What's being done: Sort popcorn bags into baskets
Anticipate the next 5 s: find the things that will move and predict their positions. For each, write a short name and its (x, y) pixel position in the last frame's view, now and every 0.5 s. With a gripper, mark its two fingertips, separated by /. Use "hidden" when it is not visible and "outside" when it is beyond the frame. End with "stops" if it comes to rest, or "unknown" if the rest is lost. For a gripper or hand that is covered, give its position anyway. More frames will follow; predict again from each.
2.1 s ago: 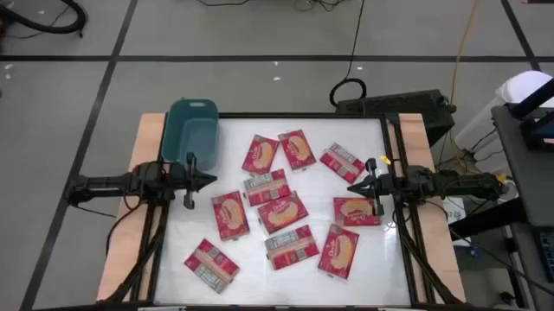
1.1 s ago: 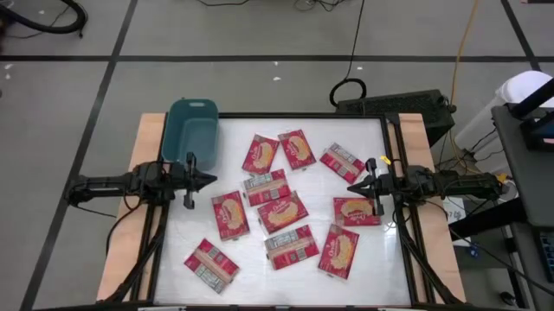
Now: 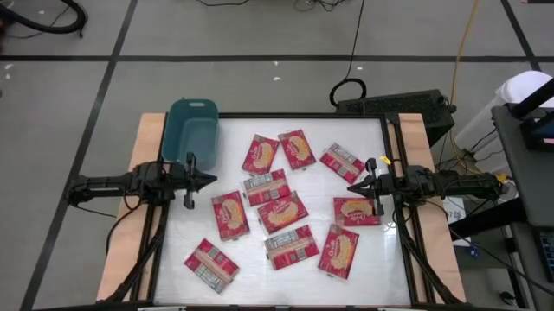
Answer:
robot's left gripper: (217, 179)/(217, 180) (217, 179)/(217, 180) (217, 179)/(217, 180) (217, 179)/(217, 180) (217, 179)/(217, 180) (215, 176)/(215, 177) (202, 169)/(202, 171) (210, 200)/(210, 201) (218, 227)/(217, 229) (224, 219)/(216, 232) (229, 222)/(226, 227)

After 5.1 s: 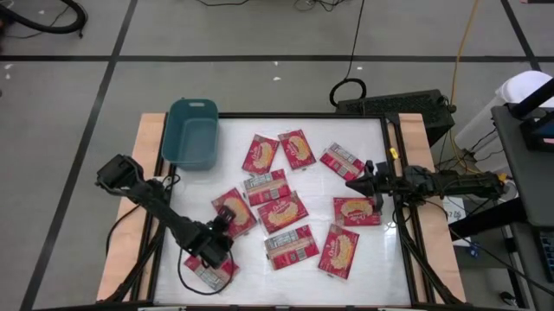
red popcorn bag: (234, 213) (237, 210) (244, 203) (247, 191) (250, 179) (256, 178) (259, 184) stops
robot's left gripper: (229, 223)/(228, 225) (232, 218)/(232, 219) (244, 212)/(244, 212) (244, 193)/(244, 193) (248, 180)/(248, 180) (255, 177)/(255, 177) (245, 175)/(249, 191) (244, 181)/(248, 196) (253, 175)/(258, 192) (258, 185)/(258, 188) (259, 179)/(261, 191)
robot's right gripper: (346, 186)/(346, 186) (343, 190)/(343, 190) (332, 188)/(332, 188) (285, 207)/(287, 199) (266, 191)/(269, 176) (265, 179)/(265, 178) (267, 187)/(267, 187) (269, 182)/(269, 181) stops

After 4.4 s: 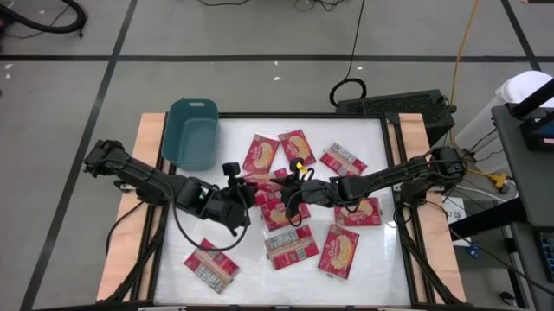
red popcorn bag: (262, 182) (262, 182) (262, 182) (252, 167) (235, 144) (217, 121) (206, 118) (200, 130) (198, 136) stops
robot's left gripper: (257, 183)/(258, 188) (259, 181)/(261, 191) (260, 184)/(260, 185) (248, 175)/(249, 176) (230, 131)/(230, 133) (211, 114)/(211, 115) (199, 110)/(200, 112) (199, 118)/(199, 120) (198, 124)/(198, 126) (195, 123)/(195, 125) (193, 120)/(194, 128)
robot's right gripper: (271, 180)/(271, 180) (270, 181)/(270, 180) (270, 181)/(270, 180) (280, 179)/(283, 170) (279, 190)/(282, 180) (282, 195)/(284, 184) (282, 199)/(284, 189) (285, 199)/(287, 189) (291, 198)/(293, 188) stops

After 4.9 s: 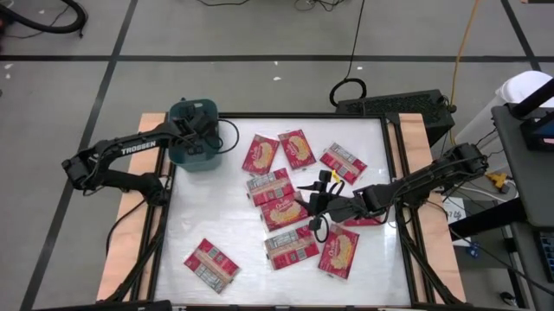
robot's left gripper: (193, 121)/(194, 127) (195, 121)/(197, 130) (199, 121)/(202, 124) (226, 158)/(227, 160) (223, 164)/(224, 164) (217, 162)/(218, 163) (210, 160)/(210, 161) (211, 166)/(212, 166) (236, 166)/(236, 166) (246, 173)/(246, 173) (249, 173)/(250, 174)
robot's right gripper: (295, 198)/(298, 187) (295, 198)/(297, 187) (295, 198)/(297, 187) (296, 199)/(299, 189) (297, 199)/(300, 189) (297, 199)/(300, 189) (298, 199)/(301, 189) (309, 188)/(312, 178) (300, 173)/(303, 161) (297, 179)/(297, 164) (295, 171)/(296, 161)

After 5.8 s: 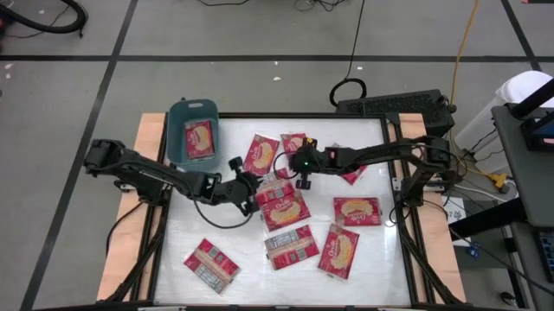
red popcorn bag: (295, 150) (295, 161) (292, 169) (290, 174) (288, 178) (286, 180) (285, 179) (284, 178) (287, 177) (296, 175) (304, 173)
robot's left gripper: (263, 176)/(264, 179) (280, 164)/(282, 177) (290, 168)/(291, 178) (292, 173)/(292, 175) (288, 179)/(287, 180) (278, 190)/(278, 191) (276, 188)/(275, 188) (278, 188)/(277, 189) (278, 181)/(277, 184) (262, 175)/(266, 185) (273, 168)/(275, 178)
robot's right gripper: (293, 162)/(293, 162) (296, 168)/(296, 168) (293, 176)/(293, 176) (293, 175)/(293, 175) (308, 181)/(310, 175) (303, 184)/(305, 177) (293, 185)/(293, 179) (292, 180)/(292, 174) (293, 176)/(293, 176) (307, 169)/(307, 168) (316, 171)/(316, 171)

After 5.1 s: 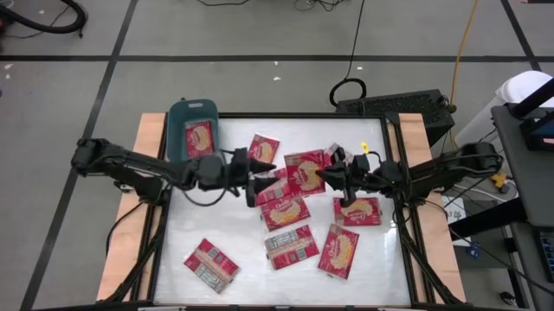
red popcorn bag: (306, 173) (303, 170) (301, 167) (283, 157) (243, 136) (214, 123) (203, 120) (200, 123) (201, 131) (202, 137) (202, 138)
robot's left gripper: (277, 167)/(279, 179) (288, 162)/(291, 176) (290, 167)/(290, 168) (280, 162)/(280, 163) (235, 135)/(235, 136) (205, 126)/(205, 127) (195, 119)/(196, 119) (198, 123)/(199, 123) (195, 125)/(196, 125) (192, 125)/(196, 126) (209, 122)/(213, 125)
robot's right gripper: (316, 171)/(316, 171) (311, 169)/(311, 168) (310, 165)/(310, 164) (309, 168)/(311, 159) (307, 181)/(309, 171) (308, 194)/(309, 182) (309, 203)/(310, 190) (309, 202)/(309, 190) (309, 202)/(309, 190) (309, 202)/(309, 190) (309, 195)/(311, 184)

